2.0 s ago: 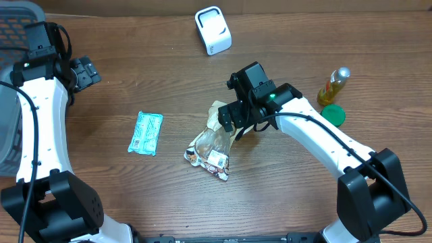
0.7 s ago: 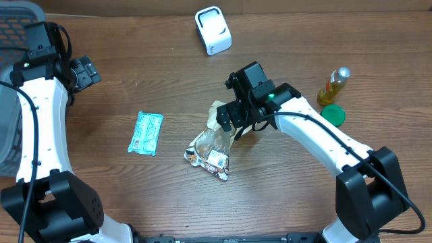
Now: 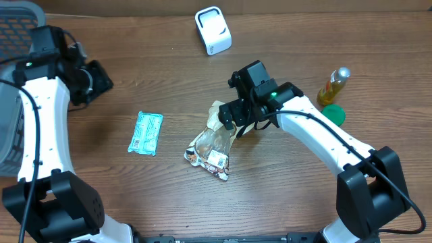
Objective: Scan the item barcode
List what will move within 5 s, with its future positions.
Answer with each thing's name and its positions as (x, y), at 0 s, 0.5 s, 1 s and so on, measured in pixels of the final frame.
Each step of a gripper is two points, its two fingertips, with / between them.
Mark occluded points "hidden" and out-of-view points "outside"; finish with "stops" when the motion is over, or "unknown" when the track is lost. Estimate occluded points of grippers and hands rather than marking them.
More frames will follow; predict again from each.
tan and clear snack pouch: (217, 140) (217, 140) (217, 140) (217, 140) (217, 140) (217, 140) (217, 142) (215, 144) (214, 145) (211, 145) (209, 145)
robot's left gripper: (109, 91)/(115, 86) (193, 93)/(193, 93) (218, 114)/(218, 114) (222, 123)/(222, 123) (230, 129)/(230, 129) (232, 130)/(232, 130) (234, 137)/(234, 137) (236, 143)/(236, 143) (231, 139)/(231, 139) (211, 135)/(211, 135) (185, 147)/(186, 147)
robot's right gripper: (224, 119)/(251, 109) (225, 115)/(252, 105) (222, 108)/(249, 98) (221, 108)/(248, 98) (230, 111)/(257, 103) (231, 110)/(258, 102) (230, 117)/(255, 110) (239, 133)/(259, 131) (237, 144)/(258, 146) (230, 130)/(257, 132) (223, 128)/(250, 130)

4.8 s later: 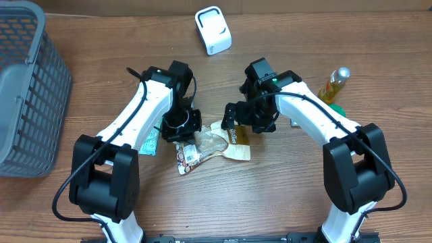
tan and clear snack pouch: (209, 145) (207, 146) (206, 146) (205, 146) (202, 146) (200, 145) (201, 143) (203, 142) stops
robot's left gripper: (193, 144)/(193, 144) (183, 150)/(183, 150) (181, 156)/(181, 156) (181, 154)/(181, 154) (181, 152)/(181, 152) (181, 152)/(181, 152) (181, 153)/(181, 152) (183, 151)/(183, 151) (183, 151)/(183, 151) (173, 112)/(177, 111) (118, 113)/(147, 98)
robot's right gripper: (225, 127)/(252, 130) (220, 129)/(245, 132) (218, 133)/(234, 136) (215, 133)/(233, 137) (201, 132)/(216, 134) (202, 131)/(216, 133) (203, 132)/(210, 133) (211, 133)/(212, 134) (215, 133)/(215, 133) stops

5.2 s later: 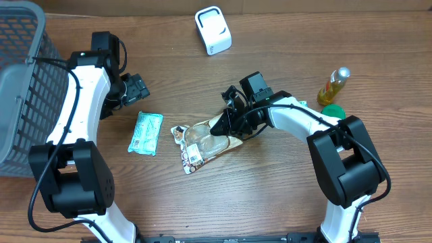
tan and clear snack pouch: (205, 140) (205, 140) (204, 127) (203, 105) (203, 79) (205, 34) hidden hidden hidden (211, 19) (224, 42)
robot's right gripper: (215, 133)/(215, 133) (215, 133)/(215, 133) (214, 106)/(214, 106) (214, 88)/(214, 88) (215, 88)/(215, 88) (219, 39)/(219, 39) (228, 1)/(228, 1) (218, 5)/(218, 5) (215, 19)/(215, 19) (208, 29)/(208, 29) (209, 34)/(209, 34)

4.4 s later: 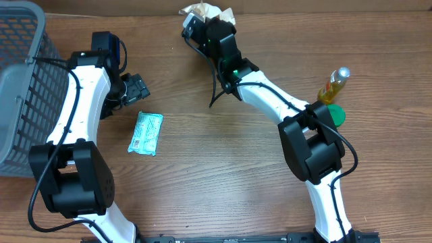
tan and clear snack pouch: (209, 15) (222, 37) (235, 60) (250, 91) (261, 130) (256, 138) (254, 141) stops
robot's right gripper: (209, 26)/(209, 26) (209, 34)/(209, 34) (221, 20)/(221, 20) (257, 87)/(257, 87) (264, 116)/(264, 116) (264, 122)/(269, 120) (251, 108)/(281, 100) (215, 96)/(244, 89) (193, 110)/(221, 99) stops

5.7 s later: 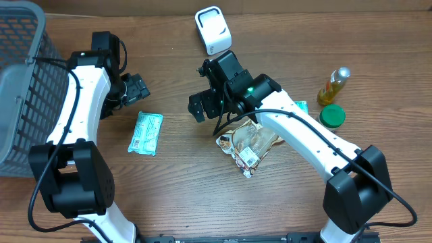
teal wipes packet: (146, 134) (146, 134) (146, 134) (146, 134) (146, 134) (146, 134) (146, 134) (146, 134) (146, 134) (146, 134) (154, 130)
robot's left gripper: (113, 114)/(142, 98) (113, 114)/(142, 98) (119, 120)/(148, 104) (124, 120)/(152, 104) (138, 114)/(145, 110) (132, 118)/(132, 118) (127, 130)/(127, 130) (149, 141)/(149, 141) (170, 138)/(170, 138) (132, 121)/(132, 121) (140, 142)/(140, 142)
robot's right gripper: (194, 109)/(222, 98) (194, 110)/(222, 98) (195, 111)/(222, 100) (195, 111)/(223, 100) (195, 111)/(223, 100) (197, 113)/(226, 106) (205, 114)/(236, 109) (206, 123)/(235, 120) stops

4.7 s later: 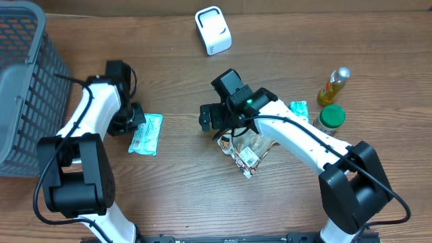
teal wipes packet: (146, 134) (160, 127) (168, 123) (168, 123) (170, 124) (170, 124) (170, 124) (175, 127) (182, 134) stops
robot's left gripper: (131, 131)/(131, 131) (151, 140)/(152, 140) (158, 135)/(158, 135) (146, 124)/(146, 124) (153, 115)/(153, 115) (174, 115)/(174, 115) (147, 111)/(147, 111) (167, 111)/(167, 111) (181, 118)/(182, 118) (163, 128)/(163, 128) (163, 137)/(164, 137)
robot's right gripper: (204, 122)/(233, 119) (204, 121)/(233, 119) (208, 109)/(237, 108) (192, 102)/(217, 98) (192, 113)/(209, 110) (194, 119)/(211, 116) (195, 119)/(212, 116) (203, 113)/(220, 112) (212, 110)/(229, 111) (210, 118)/(226, 119) (200, 127)/(215, 127)

